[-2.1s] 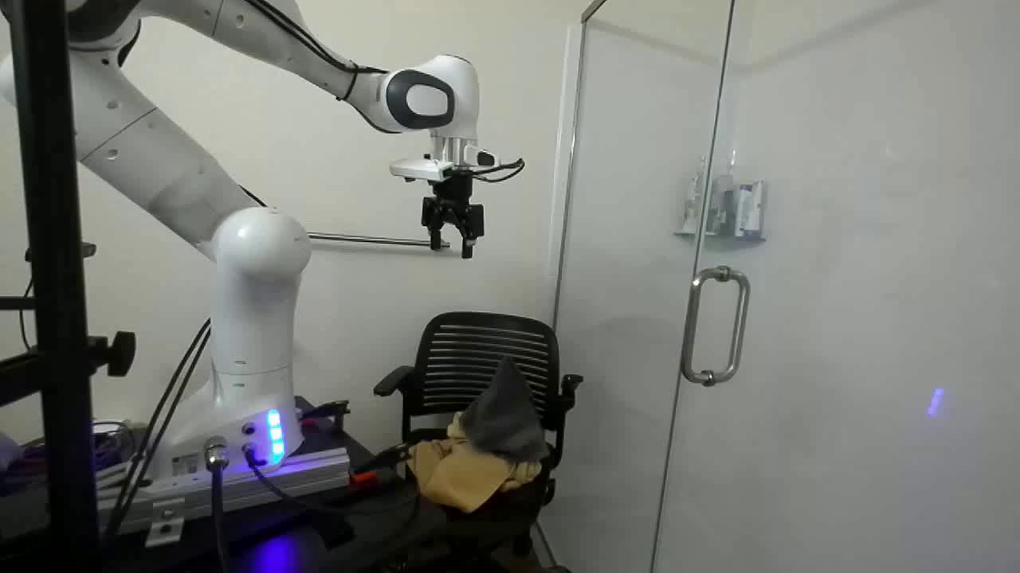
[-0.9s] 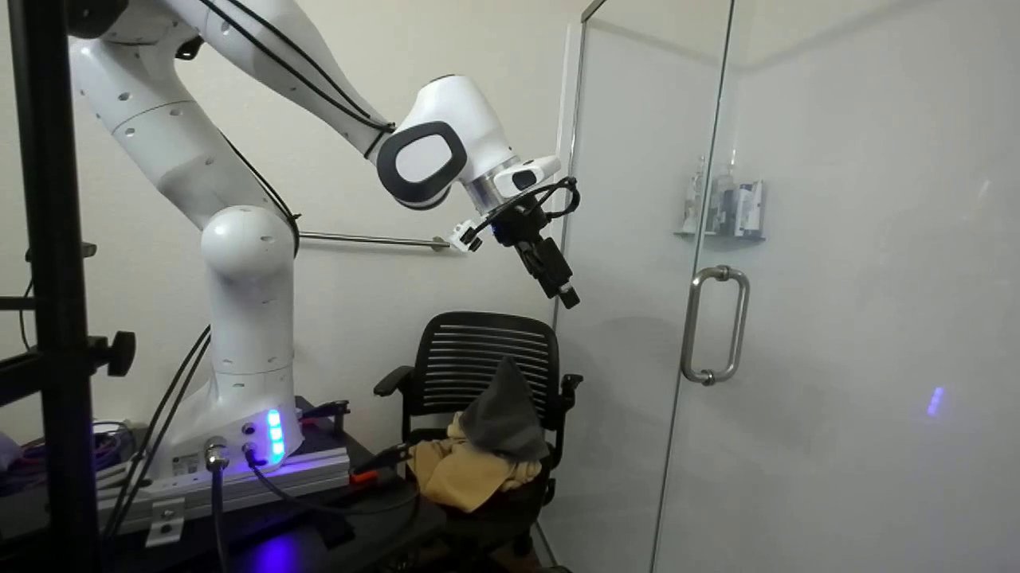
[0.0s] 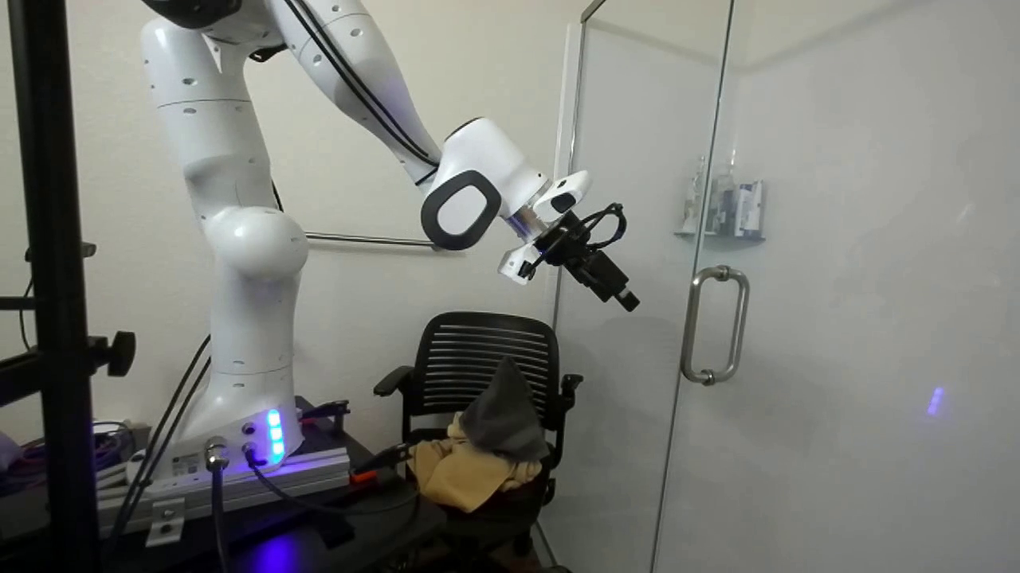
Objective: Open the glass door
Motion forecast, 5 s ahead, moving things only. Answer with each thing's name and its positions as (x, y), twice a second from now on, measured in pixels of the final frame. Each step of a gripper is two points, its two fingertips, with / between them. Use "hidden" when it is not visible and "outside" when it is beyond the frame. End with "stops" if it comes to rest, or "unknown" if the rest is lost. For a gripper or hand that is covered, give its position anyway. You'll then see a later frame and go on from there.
gripper: (634, 305)/(609, 298) (654, 288)/(624, 286) (661, 294)/(633, 291) (666, 300)/(639, 293) (683, 297)/(654, 290) (685, 295)/(654, 288) (700, 304)/(667, 297) (700, 323)/(666, 309) (705, 323)/(671, 309) (709, 326)/(676, 313) (703, 328)/(684, 320)

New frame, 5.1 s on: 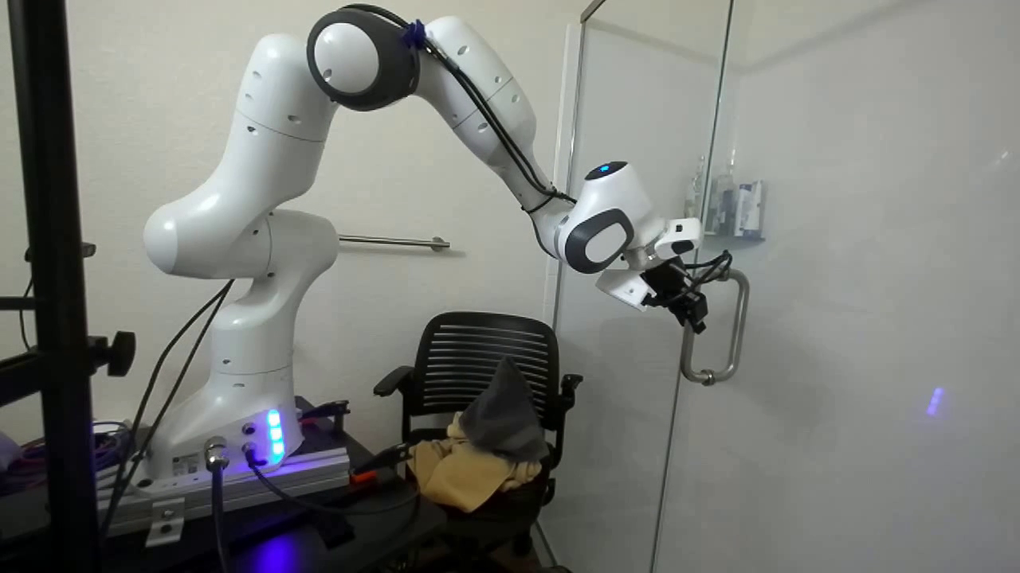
gripper: (701, 328)/(686, 322) (699, 329)/(689, 326) (693, 330)/(685, 326) (638, 331)/(631, 327) (653, 315)/(632, 311) (687, 307)/(655, 307) (700, 305)/(668, 303) (700, 325)/(668, 314) (719, 297)/(681, 293) (733, 243)/(693, 248) (735, 251)/(694, 254)

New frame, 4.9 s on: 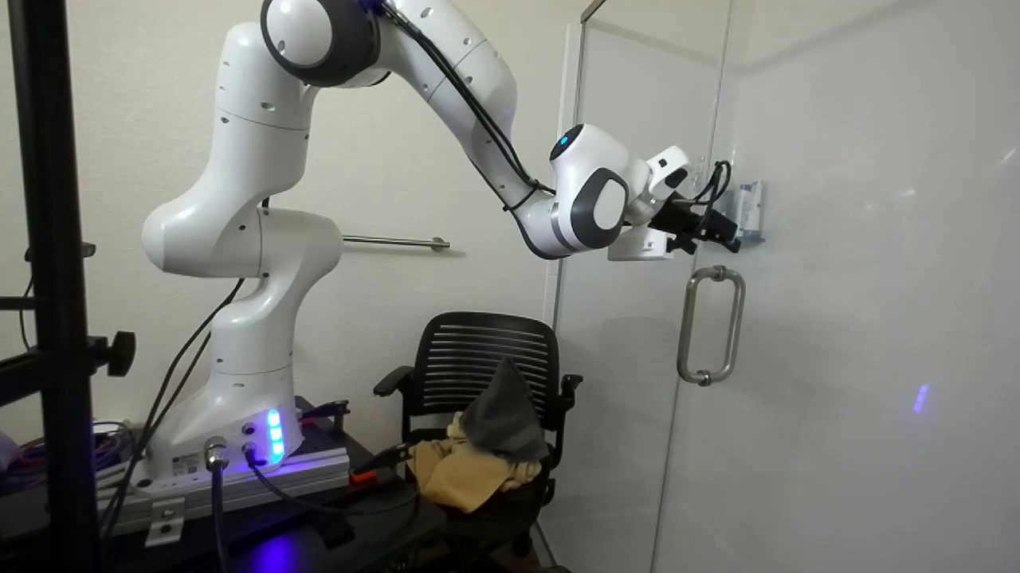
glass door with metal handle: (854, 294) (854, 294) (854, 294) (854, 294) (854, 294) (850, 294) (843, 294) (834, 294) (824, 294) (816, 294) (810, 294)
gripper: (735, 244)/(694, 248) (730, 286)/(690, 281) (715, 319)/(676, 309) (709, 316)/(689, 311) (699, 312)/(689, 310) (693, 314)/(683, 313) (682, 316)/(672, 314) (660, 319)/(650, 316) (640, 321)/(631, 319) (622, 324)/(614, 321) (610, 326)/(603, 323)

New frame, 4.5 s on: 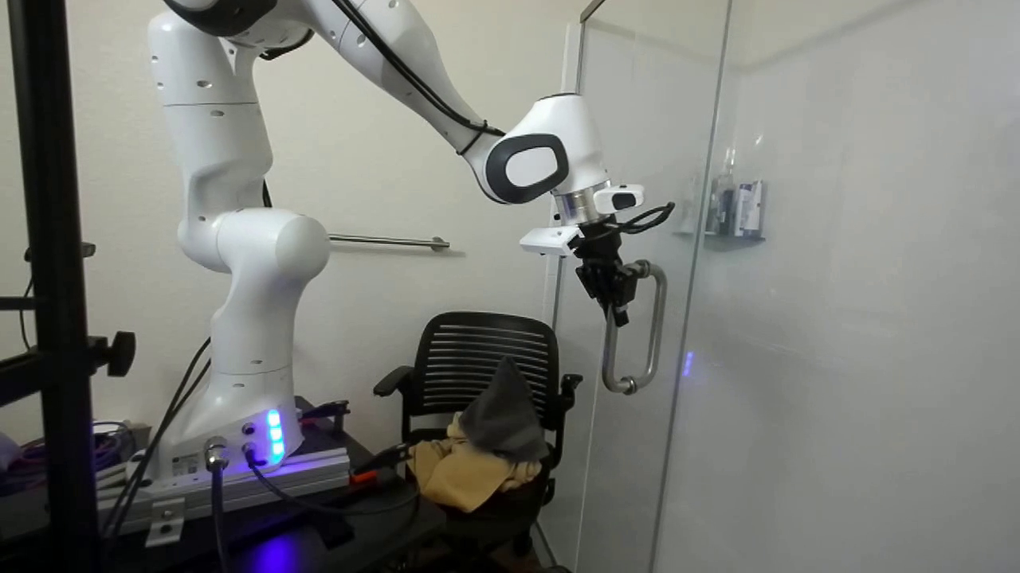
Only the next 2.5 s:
glass door with metal handle: (816, 294) (810, 294) (804, 294) (798, 294) stops
gripper: (623, 324)/(615, 321) (611, 326)/(603, 323) (600, 327)/(594, 325) (589, 329)/(583, 326) (575, 331)/(569, 328) (570, 327)/(561, 324)

